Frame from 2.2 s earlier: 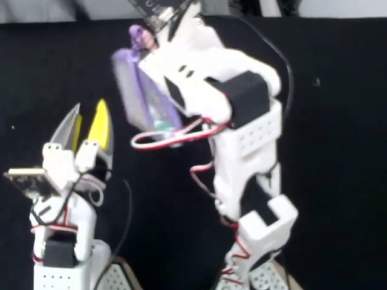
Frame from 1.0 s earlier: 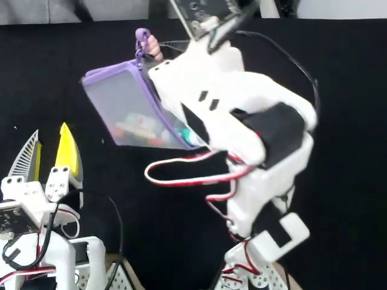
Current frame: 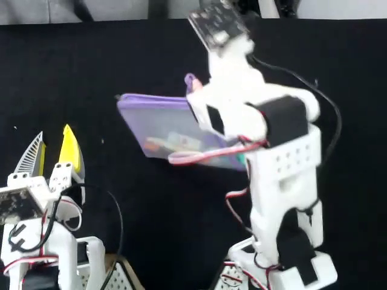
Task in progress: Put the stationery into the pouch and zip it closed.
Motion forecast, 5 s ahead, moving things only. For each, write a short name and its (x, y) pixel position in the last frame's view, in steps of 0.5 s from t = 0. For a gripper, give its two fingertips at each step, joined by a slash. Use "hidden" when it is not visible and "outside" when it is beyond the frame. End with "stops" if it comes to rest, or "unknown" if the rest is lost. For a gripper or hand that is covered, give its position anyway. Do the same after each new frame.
purple mesh zipper pouch: (178, 131) (156, 126) (134, 129) (121, 129) (119, 124) (119, 122) (118, 124) stops
green and white glue stick: (237, 157) hidden (137, 162) (134, 159) (131, 154) (129, 152) (113, 136) (105, 126) (108, 128) (104, 124) hidden
left gripper: (42, 131)/(67, 124) (49, 138)/(73, 133) (45, 145)/(62, 140) (54, 156)/(73, 156) (76, 172)/(106, 179) (101, 162)/(136, 175) (87, 123)/(122, 131) (70, 116)/(105, 121) (61, 129)/(99, 135) (55, 109)/(91, 112) (57, 109)/(90, 113)
right gripper: (192, 100)/(200, 94) (139, 92)/(146, 86) (104, 90)/(112, 84) (85, 86)/(92, 81) (83, 78)/(90, 73) (82, 75)/(89, 70) stops

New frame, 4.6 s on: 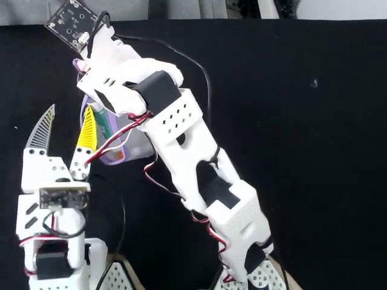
purple mesh zipper pouch: (116, 124) (116, 126) (115, 127) (121, 125) (130, 119) (140, 113) (145, 105) (145, 103) (138, 106) (153, 187) (159, 213)
green and white glue stick: (103, 123) hidden hidden hidden hidden (143, 129) (144, 125) (144, 123) (146, 123) (182, 168) (191, 186)
left gripper: (54, 104)/(89, 105) (57, 110)/(91, 114) (60, 116)/(92, 124) (60, 124)/(92, 130) (59, 132)/(89, 134) (58, 141)/(87, 138) (105, 163)/(132, 172) (131, 150)/(156, 163) (100, 153)/(131, 162) (73, 155)/(106, 156) (46, 164)/(68, 162)
right gripper: (80, 74)/(88, 69) (82, 75)/(89, 70) (83, 75)/(91, 70) (93, 72)/(101, 66) (108, 66)/(116, 60) (123, 59)/(131, 54) (132, 52)/(140, 47) (132, 49)/(140, 44) (145, 39)/(158, 35) (153, 46)/(161, 40) (154, 87)/(163, 79)

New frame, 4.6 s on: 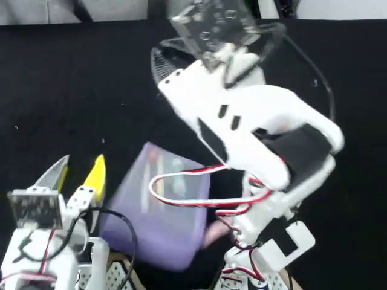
purple mesh zipper pouch: (157, 207) (160, 214) (162, 222) (162, 225) (160, 224) (158, 214) (156, 198) stops
green and white glue stick: (190, 179) (191, 187) (191, 195) (191, 198) (191, 198) (189, 193) (187, 183) stops
left gripper: (69, 155)/(102, 155) (40, 166)/(60, 164) (11, 178)/(17, 173) (0, 188)/(3, 181) (0, 193)/(6, 185) (0, 193)/(7, 185) (0, 193)/(6, 185) (0, 193)/(6, 185) (0, 194)/(7, 185) (1, 194)/(11, 182) (1, 195)/(12, 182)
right gripper: (154, 48)/(161, 42) (155, 96)/(164, 88) (156, 144)/(167, 134) (163, 177)/(175, 166) (172, 177)/(185, 166) (190, 145)/(204, 137) (225, 118)/(239, 114) (191, 132)/(205, 126) (170, 140)/(184, 135) stops

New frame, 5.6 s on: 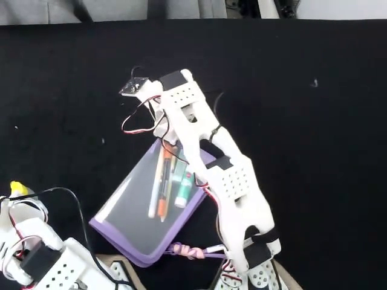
purple mesh zipper pouch: (155, 199) (155, 198) (155, 197) (155, 197) (155, 196) (155, 192) (155, 188) stops
green and white glue stick: (186, 184) (186, 183) (186, 182) (186, 182) (186, 181) (186, 177) (186, 173) stops
right gripper: (166, 144)/(180, 141) (183, 118)/(197, 115) (188, 111)/(203, 106) (146, 156)/(159, 146) (140, 167)/(152, 156) (154, 152)/(168, 142) (169, 137)/(183, 129) (198, 137)/(212, 132) (219, 141)/(233, 139) (207, 166)/(219, 161) (196, 191)/(204, 184)

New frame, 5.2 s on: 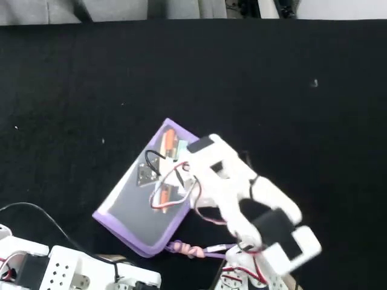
purple mesh zipper pouch: (157, 188) (142, 172) (126, 156) (123, 152) (123, 152) (123, 153) (123, 153) (116, 135) (107, 112) (100, 94) (101, 93)
green and white glue stick: (188, 173) (166, 151) (145, 130) (140, 126) (140, 126) (140, 126) (140, 127) hidden hidden hidden hidden
left gripper: outside outside outside outside outside outside outside outside outside (47, 162)/(71, 149) (95, 121)/(120, 117)
right gripper: (191, 201)/(198, 193) (176, 169)/(185, 163) (161, 138)/(172, 132) (163, 163)/(174, 155) (168, 202)/(180, 192) (170, 210)/(180, 201) (170, 198)/(177, 193) (152, 162)/(158, 157) (128, 120)/(135, 114) (110, 86)/(116, 79) (110, 85)/(116, 78)

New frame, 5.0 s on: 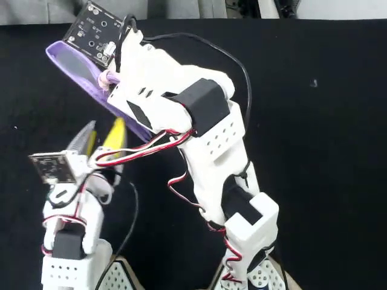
purple mesh zipper pouch: (101, 93) (97, 94) (92, 95) (90, 94) (92, 95) (93, 95) (96, 98) (113, 97) (133, 94) stops
left gripper: (95, 121)/(120, 117) (107, 116)/(133, 118) (95, 109)/(121, 111) (89, 108)/(115, 110) (86, 108)/(112, 110) (84, 109)/(110, 110) (81, 109)/(102, 109) (99, 108)/(113, 109) (125, 108)/(136, 110) stops
right gripper: (110, 85)/(116, 78) (104, 91)/(110, 84) (98, 98)/(105, 91) (96, 102)/(103, 94) (94, 103)/(101, 95) (92, 105)/(99, 96) (89, 101)/(97, 91) (113, 73)/(121, 64) (148, 37)/(155, 29) (164, 22)/(172, 14) (193, 11)/(202, 4)

